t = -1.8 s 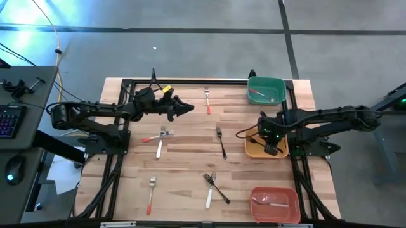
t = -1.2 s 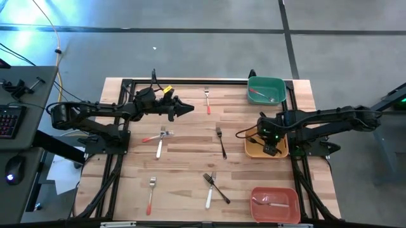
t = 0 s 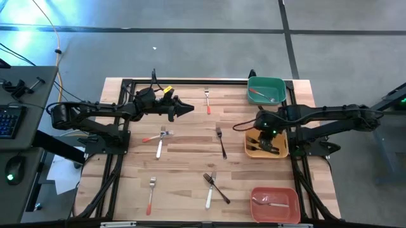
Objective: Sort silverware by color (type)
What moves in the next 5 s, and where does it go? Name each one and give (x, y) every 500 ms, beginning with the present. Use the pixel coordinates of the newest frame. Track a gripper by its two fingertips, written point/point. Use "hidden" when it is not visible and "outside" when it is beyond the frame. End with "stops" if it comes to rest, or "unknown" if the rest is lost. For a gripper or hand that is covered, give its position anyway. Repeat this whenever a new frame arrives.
robot's left gripper: (194, 107)/(194, 108) (194, 108)/(194, 109) (194, 113)/(194, 113) (183, 115)/(184, 115) (172, 103)/(174, 105) (160, 123)/(162, 126) (155, 137)/(157, 141) (154, 141)/(156, 144) (153, 144)/(153, 144) (160, 141)/(160, 141) (170, 140)/(170, 140)
robot's right gripper: (258, 139)/(258, 139) (236, 130)/(236, 130) (230, 123)/(230, 123) (226, 125)/(226, 125) (226, 123)/(226, 123) stops

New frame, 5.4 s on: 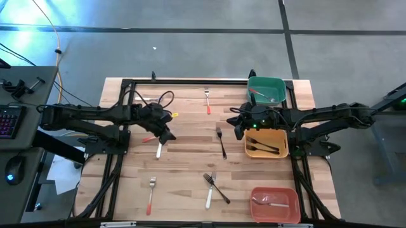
robot's left gripper: (175, 139)/(175, 139) (180, 136)/(180, 136) (196, 124)/(196, 124) (202, 122)/(202, 122) (201, 121)/(201, 121) (192, 125)/(192, 125) (161, 134)/(162, 135) (158, 131)/(160, 135) (156, 138)/(157, 142) (157, 144)/(157, 144) (160, 140)/(161, 140)

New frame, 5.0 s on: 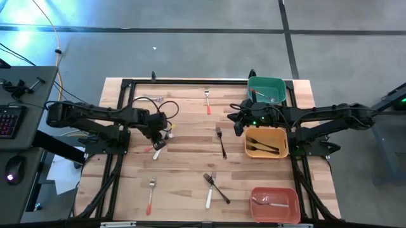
red-handled fork: (159, 142) (159, 142) (158, 142) (163, 138) (179, 128) (188, 118) (194, 111) stops
robot's left gripper: (160, 140)/(161, 140) (155, 143)/(157, 145) (156, 143)/(156, 143) (164, 139)/(164, 139) (181, 129)/(181, 129) (189, 119)/(189, 119) (197, 115)/(197, 115) (196, 110)/(196, 110) stops
robot's right gripper: (227, 116)/(227, 116) (227, 116)/(227, 116) (227, 116)/(227, 116) (227, 117)/(227, 117) (227, 116)/(227, 116) (225, 114)/(225, 114) (221, 113)/(223, 110) (220, 109)/(222, 107) (211, 109)/(213, 107) (195, 109)/(198, 106) (192, 106)/(192, 105)

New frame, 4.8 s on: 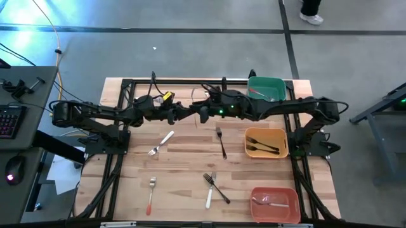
red-handled fork: (194, 108) (194, 109) (220, 103) (247, 97) (263, 93) hidden hidden (267, 95) stops
robot's left gripper: (196, 111)/(196, 111) (197, 112)/(197, 112) (197, 113)/(197, 113) (197, 113)/(197, 114) (197, 113)/(197, 114) (197, 113)/(197, 114) (197, 113)/(197, 114) (195, 112)/(195, 112) (192, 113)/(192, 113) (188, 117)/(188, 117) (186, 120)/(186, 120)
robot's right gripper: (190, 106)/(192, 104) (192, 106)/(192, 105) (203, 96)/(203, 96) (256, 88)/(256, 88) (257, 83)/(257, 83) (264, 86)/(264, 86) (269, 97)/(269, 97) (265, 85)/(269, 81) (240, 110)/(241, 110) (229, 150)/(229, 150) (222, 165)/(222, 165)

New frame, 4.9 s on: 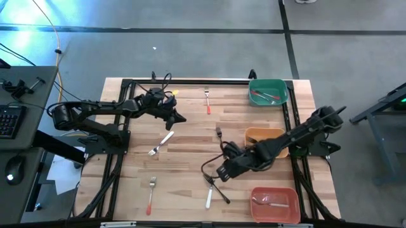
white-handled fork: hidden (149, 99) (149, 99) (149, 99) (149, 99) (149, 99) (149, 99) (149, 99) (153, 100) (157, 101) (171, 100)
robot's left gripper: (186, 120)/(186, 120) (180, 125)/(180, 125) (166, 128)/(167, 130) (162, 100)/(165, 103) (160, 95)/(166, 99) (159, 96)/(164, 100) (157, 100)/(161, 103) (157, 99)/(161, 102) (160, 99)/(161, 100) (167, 98)/(167, 98) (176, 91)/(176, 91)
robot's right gripper: (223, 165)/(223, 165) (228, 154)/(228, 154) (237, 133)/(237, 133) (237, 129)/(237, 129) (236, 126)/(236, 126) (236, 126)/(236, 126) (236, 125)/(236, 125) (236, 124)/(236, 124) (236, 124)/(236, 124) (235, 124)/(235, 124) (232, 122)/(232, 122)

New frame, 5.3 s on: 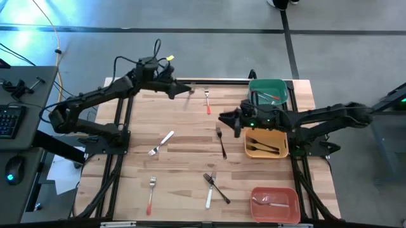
white-handled fork: (189, 98) (204, 100) (206, 101) (221, 115) (257, 174) (277, 203) (271, 199) stops
white-handled fork: (271, 203) (271, 203) (271, 203) (271, 203) (271, 203) (271, 203) (271, 203) (272, 212) stops
robot's left gripper: (190, 88)/(190, 88) (202, 90)/(202, 90) (204, 91)/(204, 91) (199, 97)/(198, 98) (197, 102)/(197, 103) (195, 109)/(195, 110) (195, 108)/(195, 108) (193, 110)/(193, 110) (181, 115)/(181, 115) (177, 113)/(177, 113) (177, 117)/(177, 118)
robot's right gripper: (219, 118)/(219, 115) (207, 106)/(209, 101) (200, 105)/(201, 103) (214, 117)/(214, 116) (257, 179)/(257, 179) (281, 208)/(281, 208) (275, 202)/(275, 200) (273, 201)/(273, 195) (231, 190)/(232, 188) (215, 191)/(218, 186) (218, 188)/(219, 186)

